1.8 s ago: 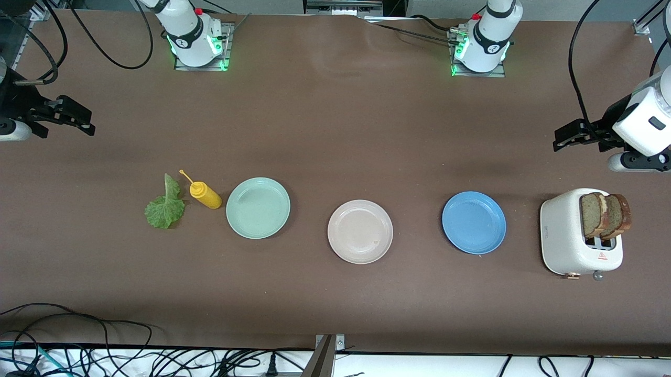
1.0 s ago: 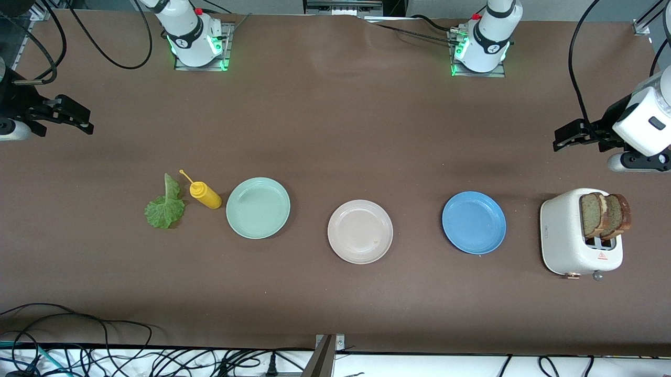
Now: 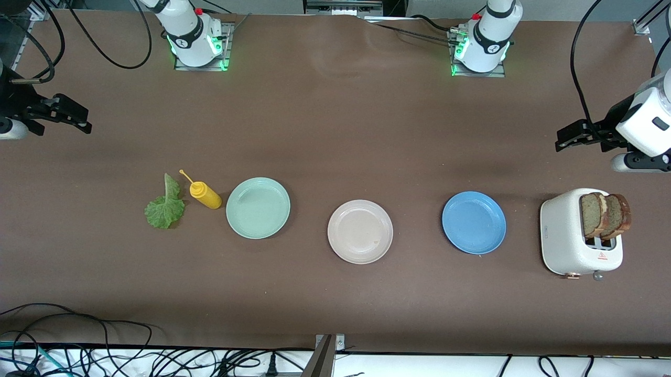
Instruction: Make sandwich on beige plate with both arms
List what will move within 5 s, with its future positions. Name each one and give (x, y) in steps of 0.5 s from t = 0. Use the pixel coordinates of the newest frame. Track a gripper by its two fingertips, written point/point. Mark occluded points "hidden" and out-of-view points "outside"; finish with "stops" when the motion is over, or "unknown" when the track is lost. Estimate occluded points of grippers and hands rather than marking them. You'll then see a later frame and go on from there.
robot's left gripper: (558, 147)/(600, 147) (576, 151)/(617, 149) (585, 180)/(624, 178) (583, 207)/(622, 205) (581, 214)/(618, 213) (579, 218)/(615, 216) (581, 222)/(615, 220) (586, 223)/(600, 222) (591, 222)/(596, 222) (597, 220)/(600, 220) (606, 217)/(609, 217)

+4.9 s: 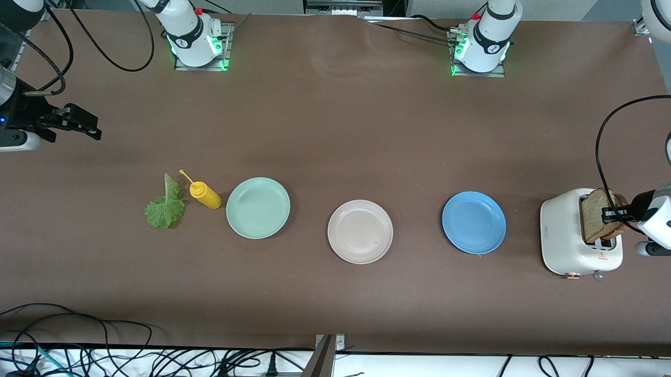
light bread slice: (599, 215) (559, 212) (519, 209) (466, 204) (414, 203) (378, 216) (362, 224) (360, 226) (359, 229) stops
robot's left gripper: (604, 218)/(608, 218) (595, 214)/(599, 214) (543, 216)/(545, 215) (471, 212)/(472, 210) (427, 211)/(428, 210) (391, 223)/(392, 222) (375, 229)/(376, 228) (371, 231)/(373, 230) (368, 232)/(369, 231) (363, 238)/(373, 232) (369, 238)/(384, 231)

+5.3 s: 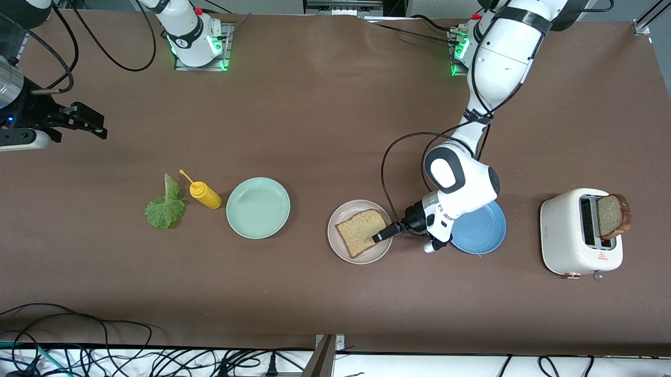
robot's left gripper: (373, 240)/(388, 232) (376, 241)/(391, 234) (384, 239)/(400, 233) (402, 230)/(423, 225) (425, 220)/(449, 218) (447, 213)/(474, 214) (462, 204)/(492, 208) (478, 205)/(509, 208) (502, 199)/(534, 201) (506, 184)/(540, 185) (507, 171)/(541, 173)
robot's right gripper: (61, 138)/(103, 135) (60, 138)/(102, 135) (59, 138)/(100, 135) (57, 138)/(99, 136) (55, 138)/(97, 136) (52, 138)/(94, 136) (50, 137)/(92, 136) (51, 138)/(93, 136) (57, 143)/(98, 142) (63, 155)/(103, 154) (79, 177)/(114, 177)

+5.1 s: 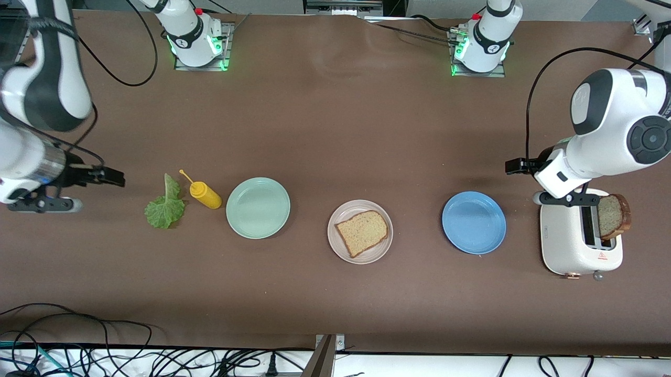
green lettuce leaf: (165, 205) (165, 205) (164, 207) (163, 209) (158, 214) (153, 221) (162, 227) (170, 234) (246, 232) (319, 236) (344, 235)
robot's left gripper: (509, 170)/(542, 172) (521, 175)/(554, 173) (546, 183)/(580, 176) (560, 198)/(594, 194) (587, 204)/(626, 204) (605, 211)/(645, 211) (600, 213)/(638, 215) (605, 214)/(627, 214) (612, 216)/(617, 216) (615, 220)/(619, 220) (618, 218)/(622, 218)
robot's right gripper: (86, 183)/(121, 183) (124, 194)/(153, 195) (142, 195)/(169, 195) (150, 196)/(168, 196) (157, 200)/(159, 200) (150, 207)/(151, 207) (126, 219)/(127, 219) (160, 217)/(162, 218) (253, 215)/(254, 216) (331, 226)/(332, 226) (355, 226)/(356, 226)

